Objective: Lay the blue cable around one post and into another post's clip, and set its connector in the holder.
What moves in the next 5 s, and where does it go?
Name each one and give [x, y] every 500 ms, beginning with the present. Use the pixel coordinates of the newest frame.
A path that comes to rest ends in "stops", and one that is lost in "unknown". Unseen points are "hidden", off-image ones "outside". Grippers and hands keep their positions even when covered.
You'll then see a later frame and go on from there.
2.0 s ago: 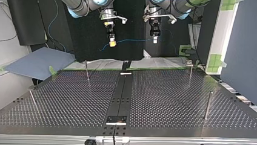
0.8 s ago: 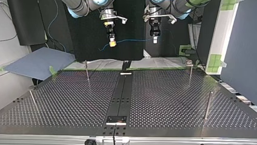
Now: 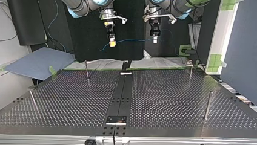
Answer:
blue cable: [131, 40] [131, 40] [131, 40] [131, 40] [131, 40] [131, 40] [131, 38] [131, 33] [132, 31] [132, 29] [134, 30]
robot's right gripper: [113, 44] [113, 44] [113, 44] [113, 44] [113, 44] [113, 44] [113, 44] [114, 34] [113, 32] [108, 26] [103, 22]

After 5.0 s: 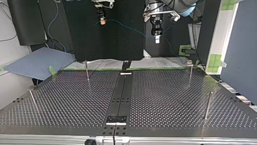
blue cable: [133, 30] [136, 32] [136, 38] [135, 45] [140, 50] [145, 56] [148, 61] [155, 65] [162, 70] [168, 75] [175, 80]
robot's left gripper: [157, 42] [158, 42] [160, 43] [162, 46] [167, 52] [181, 57] [190, 62] [197, 66] [205, 73] [216, 83] [232, 92]
robot's right gripper: [103, 21] [106, 27] [110, 37] [111, 47] [113, 56] [121, 59] [121, 67] [124, 68] [128, 72] [131, 76] [135, 80]

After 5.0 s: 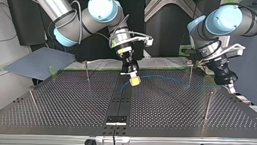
blue cable: [175, 80] [179, 84] [180, 88] [183, 91] [180, 91] [177, 91] [174, 90] [171, 89] [171, 88] [170, 88] [168, 87]
robot's left gripper: [232, 92] [240, 100] [238, 104] [241, 109] [239, 108] [234, 108] [230, 107] [224, 105] [222, 104] [215, 101] [214, 100]
robot's right gripper: [135, 80] [138, 84] [138, 87] [141, 87] [135, 89] [135, 88] [135, 88] [136, 87] [136, 86] [134, 81] [128, 78]

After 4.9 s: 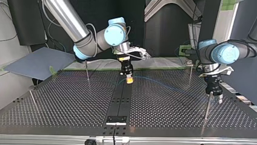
blue cable: [169, 87] [164, 85] [158, 84] [154, 83] [153, 80] [153, 79] [155, 68] [149, 67] [147, 66] [142, 70] [137, 72]
robot's left gripper: [215, 100] [211, 99] stops
robot's right gripper: [129, 78] [120, 75] [111, 72] [104, 68] [102, 60] [100, 55] [95, 49] [90, 41] [85, 37] [76, 44] [64, 46]

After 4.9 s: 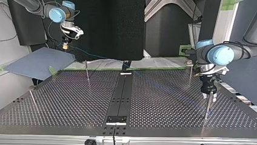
robot's left gripper: [210, 99] [210, 99] [210, 99] [210, 99] [207, 98] [211, 98] [218, 87] [227, 91] [252, 100] [247, 109] [228, 95]

